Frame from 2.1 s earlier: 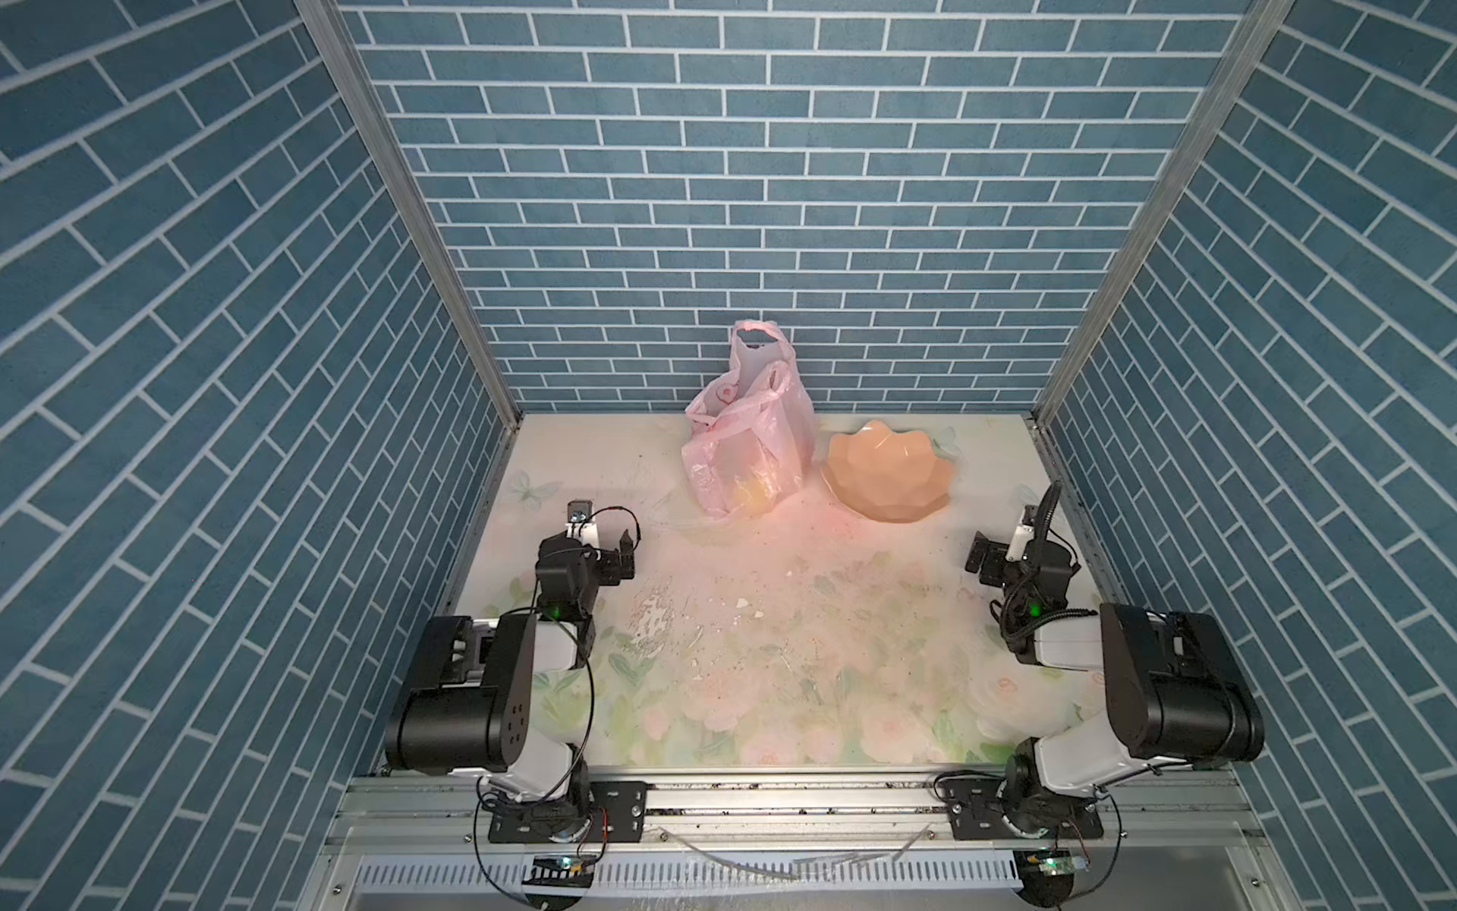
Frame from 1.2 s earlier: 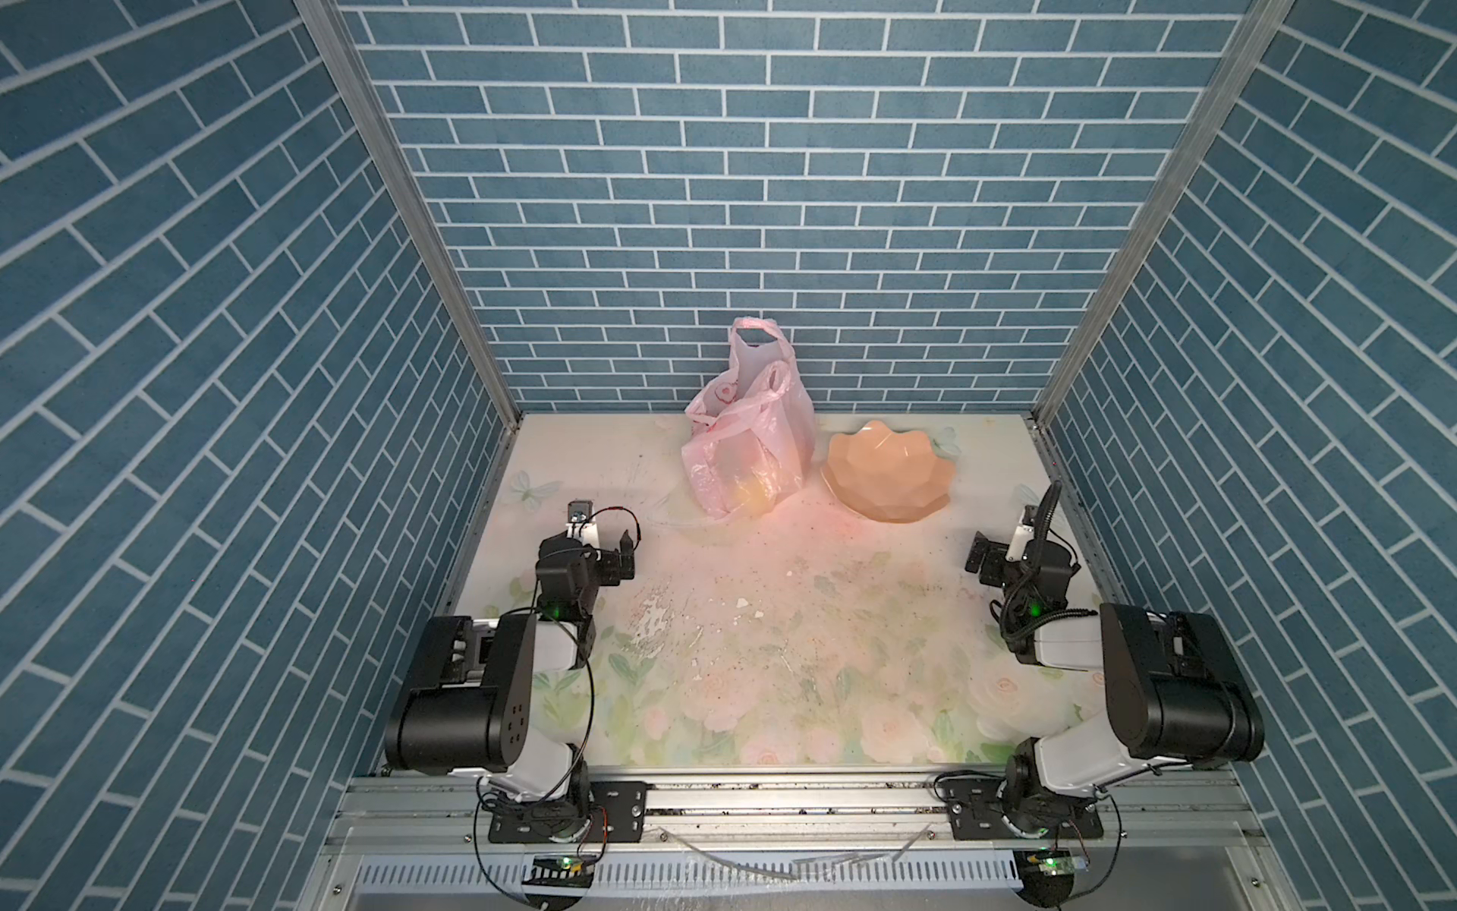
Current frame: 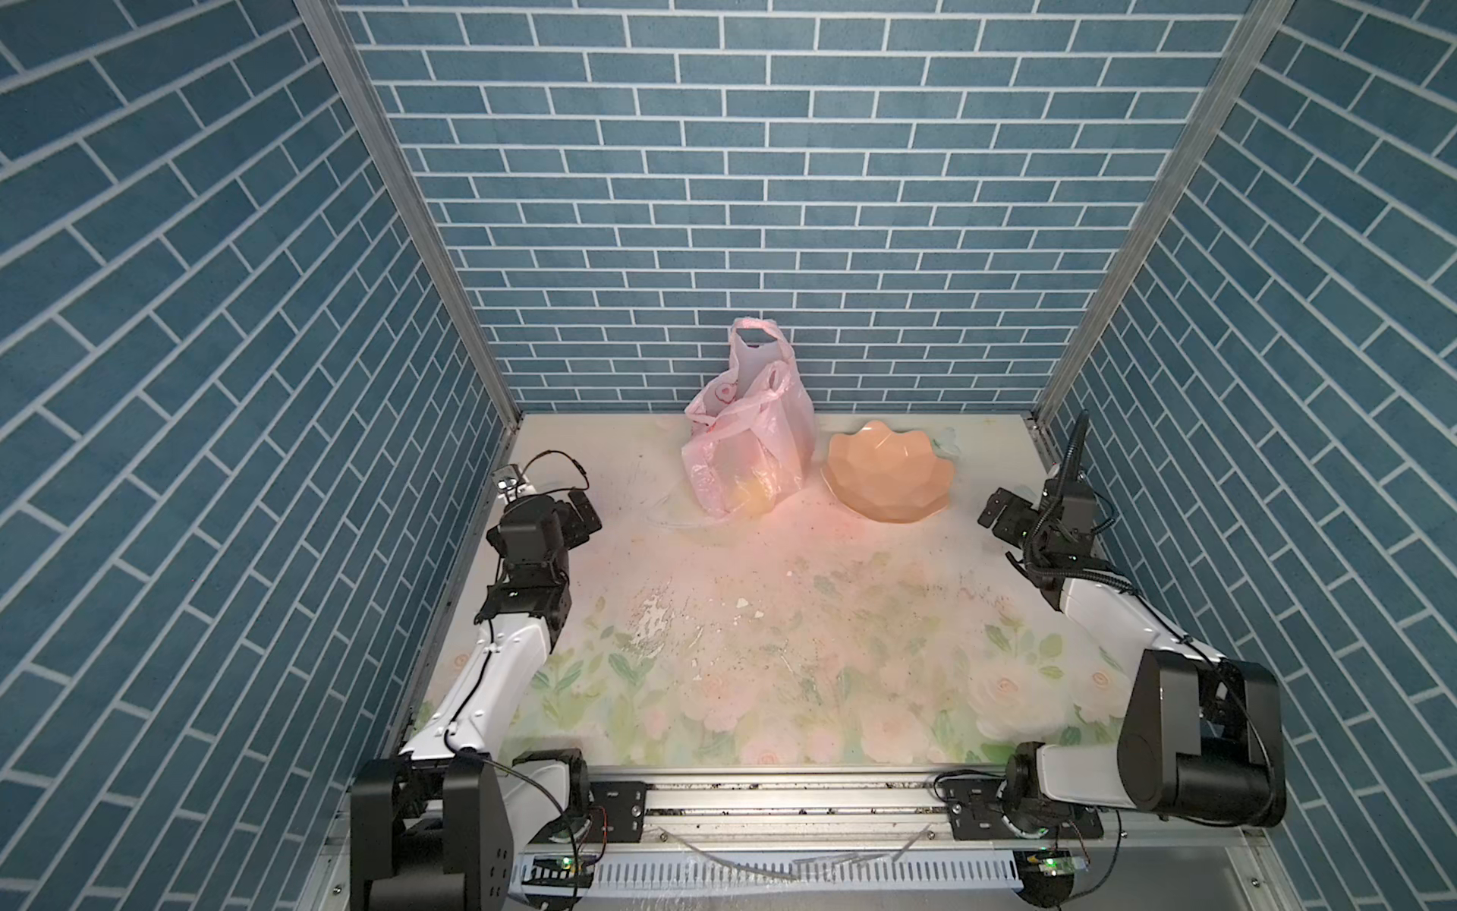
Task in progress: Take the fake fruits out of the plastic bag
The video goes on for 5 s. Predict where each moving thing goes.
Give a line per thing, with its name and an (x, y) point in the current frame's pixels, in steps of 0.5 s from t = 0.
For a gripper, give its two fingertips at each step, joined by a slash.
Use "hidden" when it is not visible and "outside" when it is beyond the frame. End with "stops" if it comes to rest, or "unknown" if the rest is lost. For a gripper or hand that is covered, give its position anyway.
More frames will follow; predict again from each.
peach scalloped bowl: (888, 471) (888, 471) (888, 471) (888, 471) (888, 479) (892, 524) (900, 584) (907, 600) stops
robot's left gripper: (518, 516)/(575, 490) (564, 489)/(618, 468) (598, 502)/(653, 491) (599, 507)/(655, 498) (601, 511)/(657, 502) (600, 513)/(656, 503) (599, 512)/(655, 502) (601, 513)/(657, 503) (621, 500)/(678, 495) (699, 438)/(757, 454) (737, 405)/(784, 425)
robot's right gripper: (992, 499)/(1043, 525) (944, 503)/(986, 530) (936, 496)/(959, 514) (925, 506)/(937, 516) (924, 504)/(925, 505) (941, 553)/(942, 554) (961, 636)/(962, 637) (957, 642)/(965, 650) (963, 615)/(988, 637) (978, 573)/(1012, 590) (981, 568)/(1018, 585)

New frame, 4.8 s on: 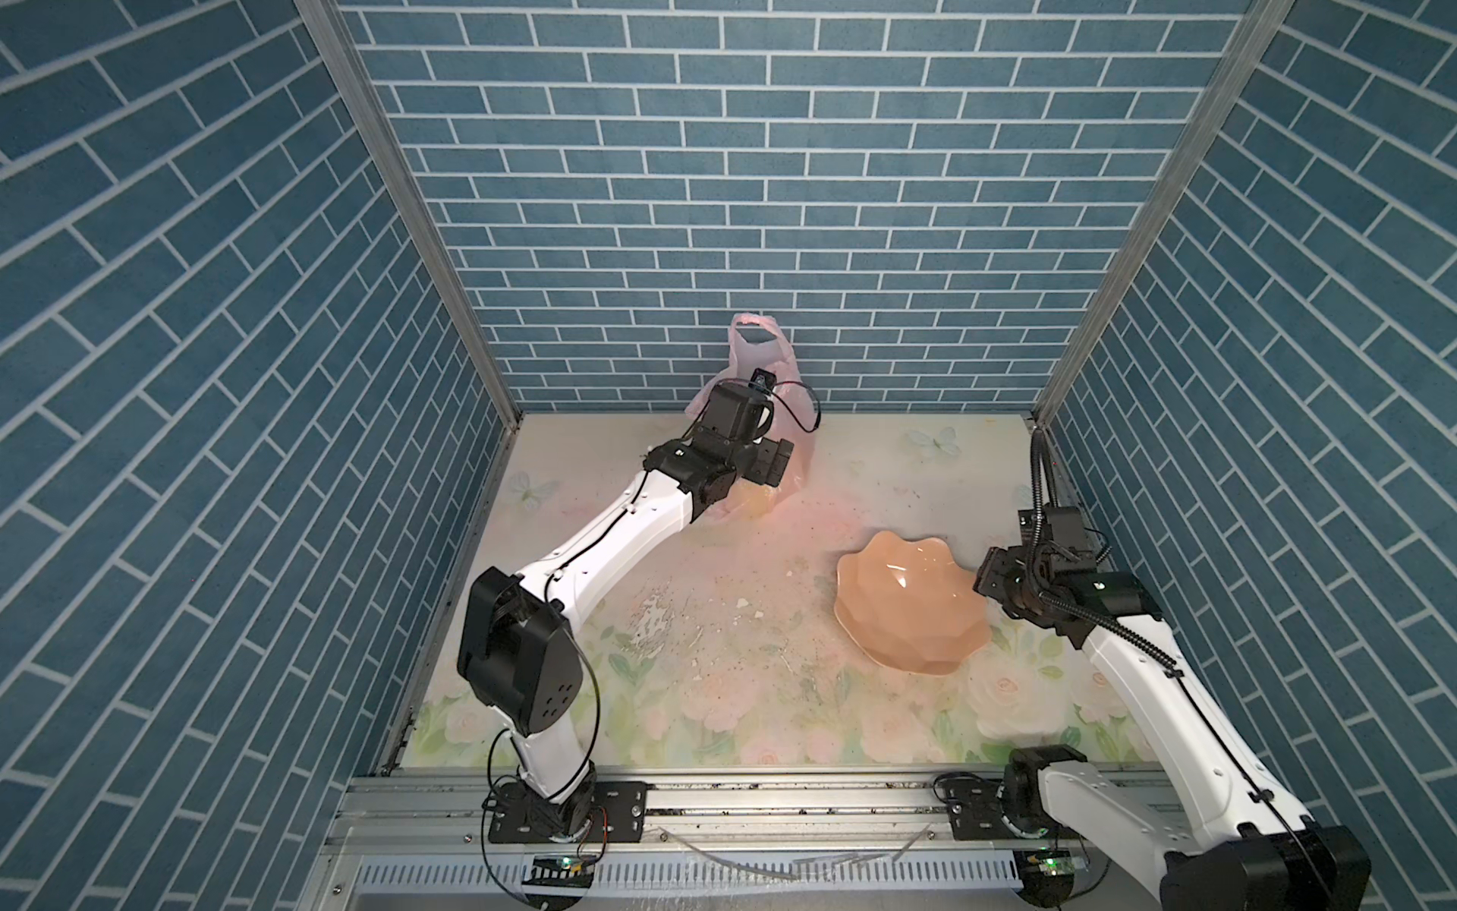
pink plastic bag: (749, 433) (754, 433) (755, 441) (752, 448) (749, 451) (751, 451) (754, 451) (688, 487) (660, 553) (672, 553) (676, 553)
robot's left gripper: (728, 425)/(779, 446) (749, 389)/(772, 397) (692, 388)/(698, 390) (654, 471)/(661, 473) (652, 476)/(701, 492) (684, 399)/(733, 416) (700, 398)/(705, 399) (603, 437)/(606, 437) (663, 525)/(668, 525) (714, 498)/(723, 499) (723, 480)/(728, 480)
robot's right gripper: (980, 572)/(1016, 589) (977, 566)/(1013, 582) (947, 558)/(974, 570) (872, 530)/(898, 535) (820, 521)/(847, 522) (830, 511)/(860, 513) (834, 510)/(865, 512) (805, 537)/(832, 537) (787, 542)/(814, 541) (785, 554)/(814, 551) (715, 583)/(755, 564)

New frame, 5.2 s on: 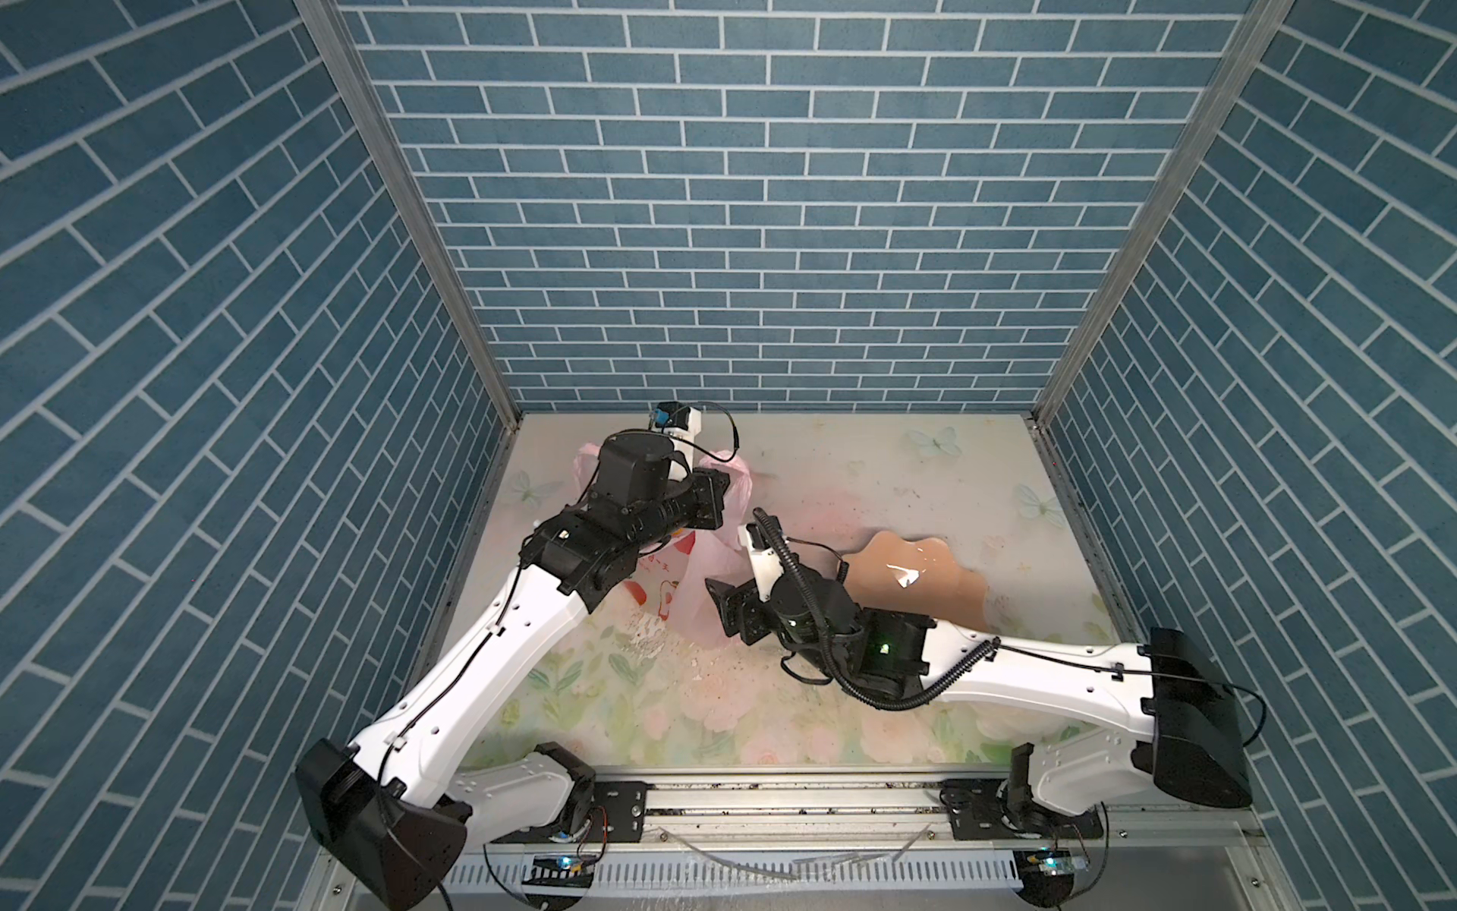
pink plastic bag: (676, 553) (677, 550) (680, 548) (685, 545) (689, 543) (691, 542) (693, 542) (695, 531) (697, 507) (701, 525) (708, 545)
robot's left gripper: (723, 477)/(728, 477) (714, 472)/(719, 472) (679, 486)/(711, 484) (621, 511)/(684, 510) (578, 501)/(649, 507) (600, 481)/(665, 493) (620, 457)/(680, 467) (619, 454)/(631, 454) (605, 413)/(611, 412) (607, 419)/(609, 419) (637, 518)/(638, 517)
robot's right gripper: (707, 582)/(750, 559) (690, 559)/(733, 536) (712, 529)/(716, 527) (721, 517)/(722, 517) (724, 516)/(725, 516) (724, 516)/(725, 516) (727, 520)/(728, 519) (731, 523)/(732, 522) (730, 457)/(731, 457) (748, 487)/(749, 486) (762, 579)/(779, 563)

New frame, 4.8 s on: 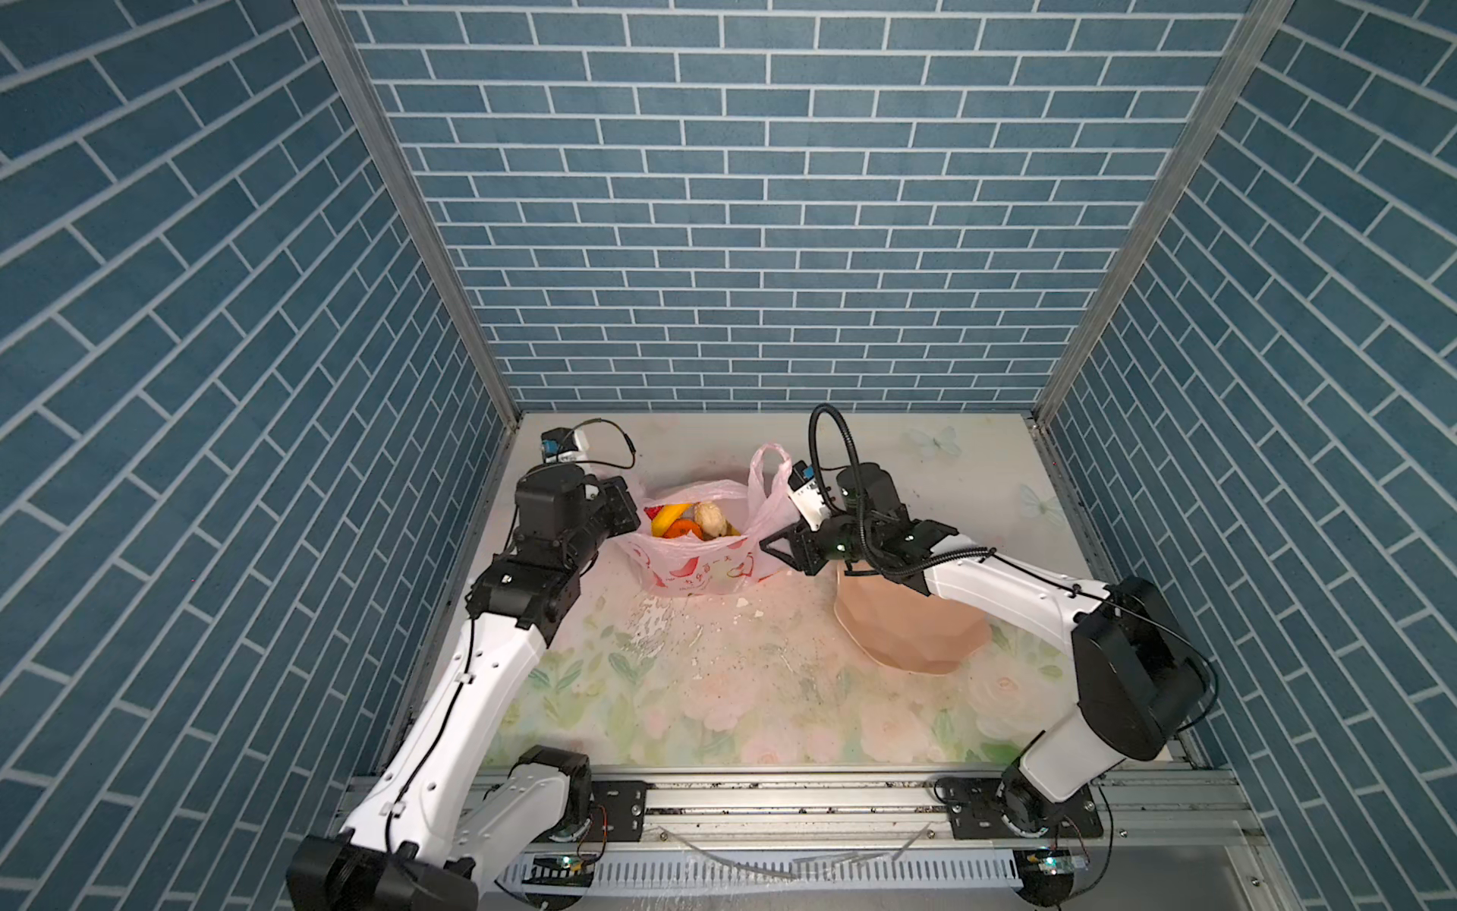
pink plastic bag: (706, 537) (710, 556) (710, 560) (708, 560) (710, 574) (722, 590) (718, 592) (710, 592) stops
orange fruit: (685, 535) (692, 551) (690, 556) (688, 560) (690, 560) hidden hidden (688, 565) stops
robot's left gripper: (621, 481)/(622, 481) (631, 550)/(633, 549) (626, 547)/(627, 546) (631, 537)/(632, 537) (628, 537)/(629, 536) (621, 560)/(626, 558) (609, 587)/(652, 568) (609, 615)/(661, 601) (619, 644)/(660, 629) (637, 593)/(679, 578) (644, 589)/(666, 580)
robot's right gripper: (759, 547)/(769, 539) (797, 606)/(819, 587) (804, 523)/(822, 514) (676, 541)/(686, 535) (704, 619)/(711, 615) (706, 667)/(712, 664) (693, 641)/(699, 638) (680, 597)/(686, 594) (681, 544)/(689, 541) (684, 536)/(692, 533) (685, 529)/(693, 526)

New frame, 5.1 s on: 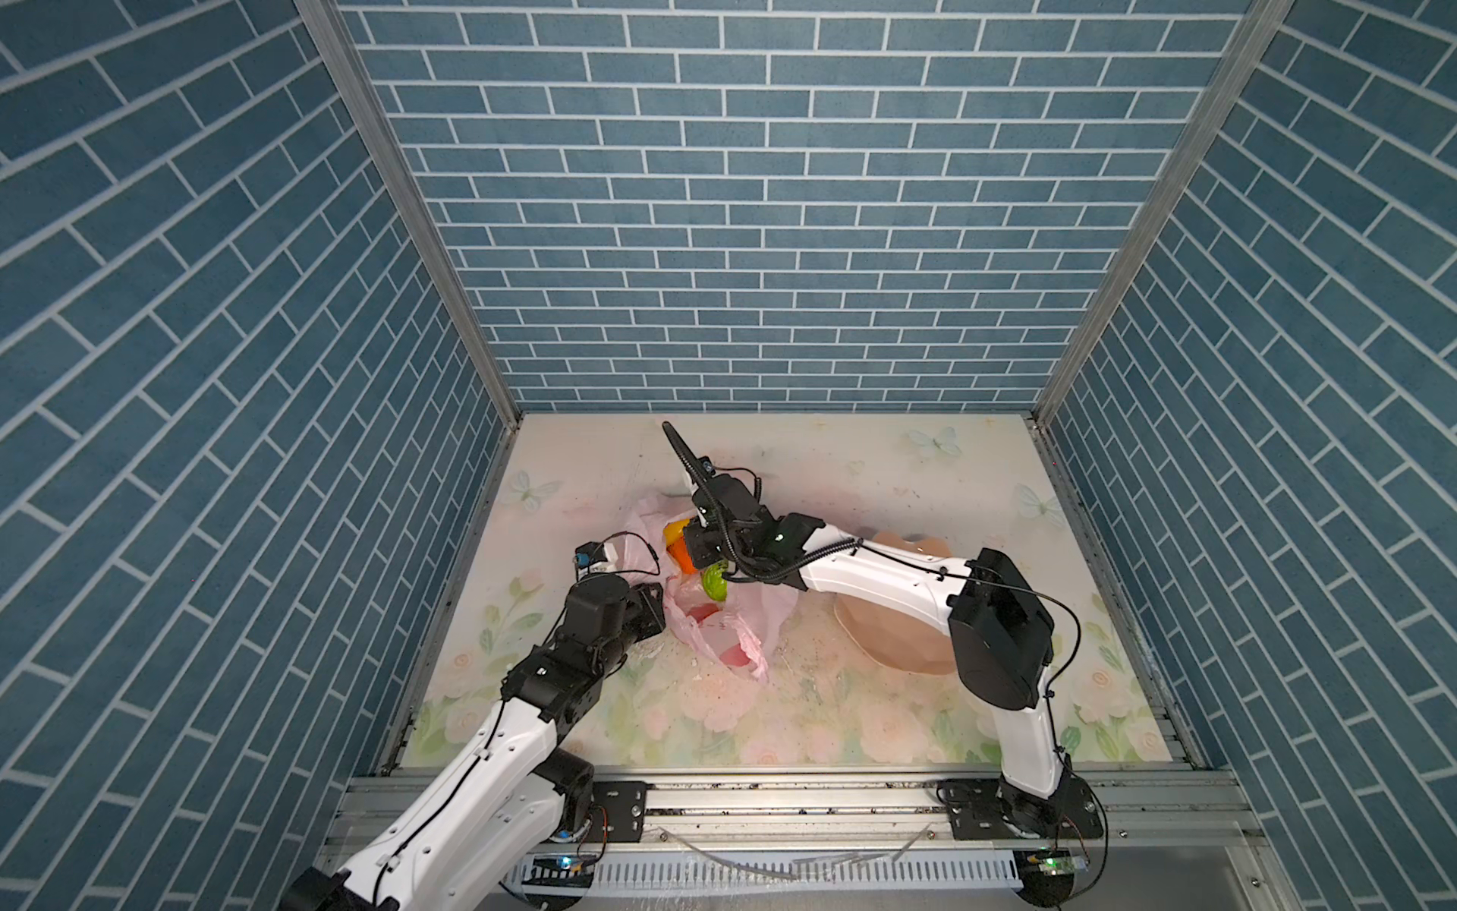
robot's left gripper: (643, 594)/(660, 587) (629, 630)/(643, 622) (617, 653)/(638, 638) (591, 632)/(635, 609) (595, 623)/(652, 606) (603, 575)/(662, 572) (633, 553)/(654, 553) (634, 557)/(654, 557) (633, 562)/(652, 562) (636, 566)/(653, 566) (634, 585)/(651, 585)
robot's right gripper: (688, 527)/(696, 524) (728, 514)/(736, 511) (754, 502)/(765, 498) (712, 538)/(730, 529) (678, 524)/(698, 515) (669, 514)/(689, 505) (674, 531)/(699, 519) (688, 587)/(716, 569) (702, 584)/(745, 568) stops

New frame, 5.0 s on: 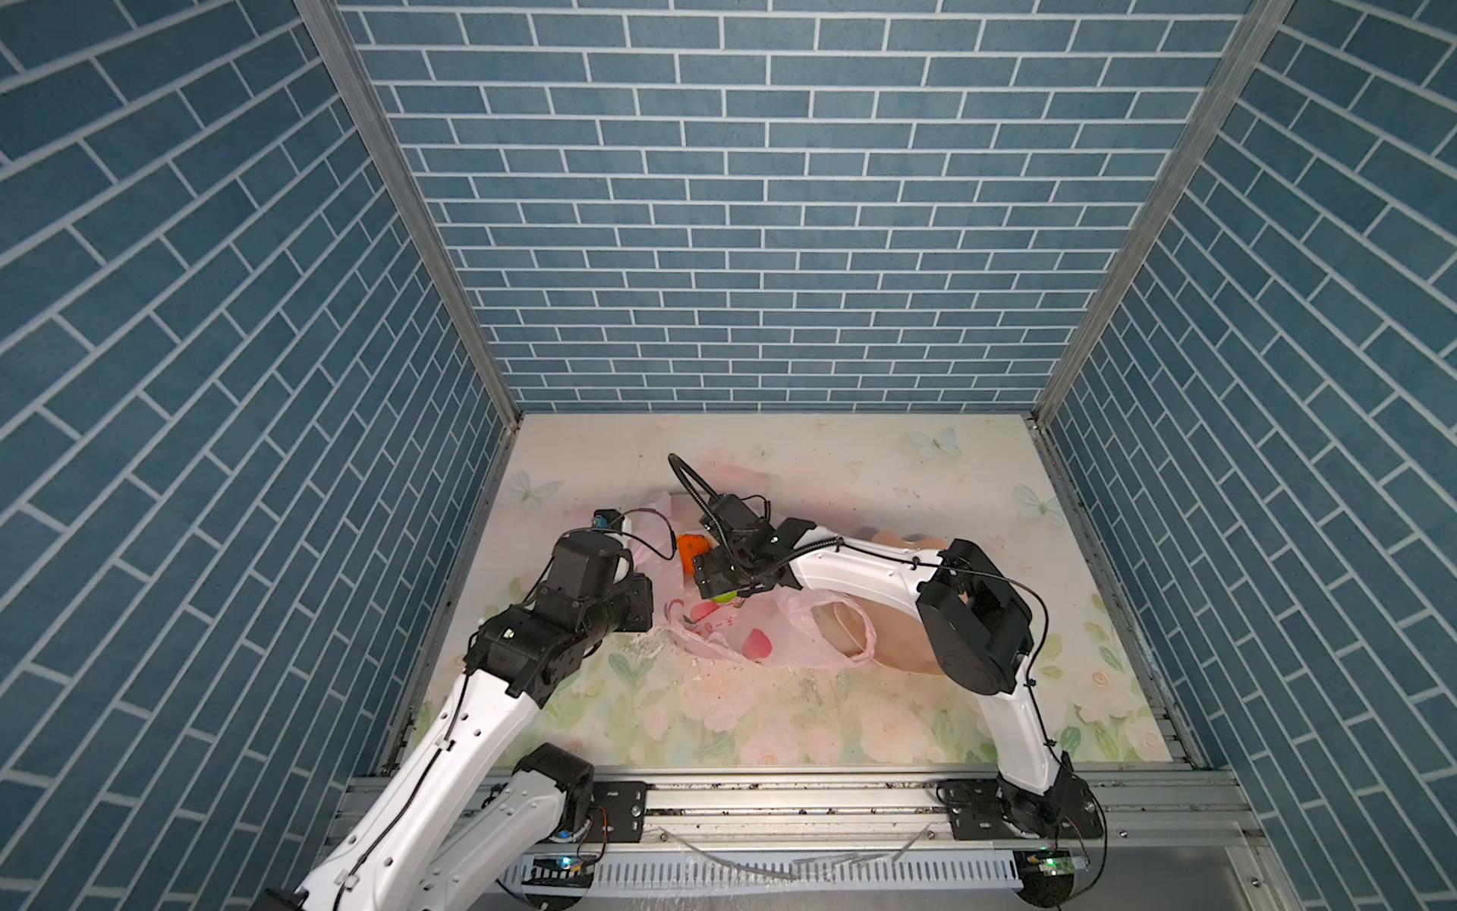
green bumpy fruit: (724, 588) (721, 588) (719, 588) hidden hidden hidden (913, 606) stops
robot's left gripper: (634, 585)/(651, 585) (631, 601)/(647, 600) (629, 604)/(645, 603) (622, 612)/(638, 610) stops
robot's right gripper: (696, 579)/(736, 567) (695, 585)/(735, 574) (696, 585)/(729, 576) (690, 586)/(724, 573) (737, 586)/(773, 572) (857, 551)/(896, 549) (897, 587)/(935, 591) (891, 601)/(928, 606) (889, 604)/(926, 609) (891, 605)/(937, 611) (885, 559)/(932, 562)

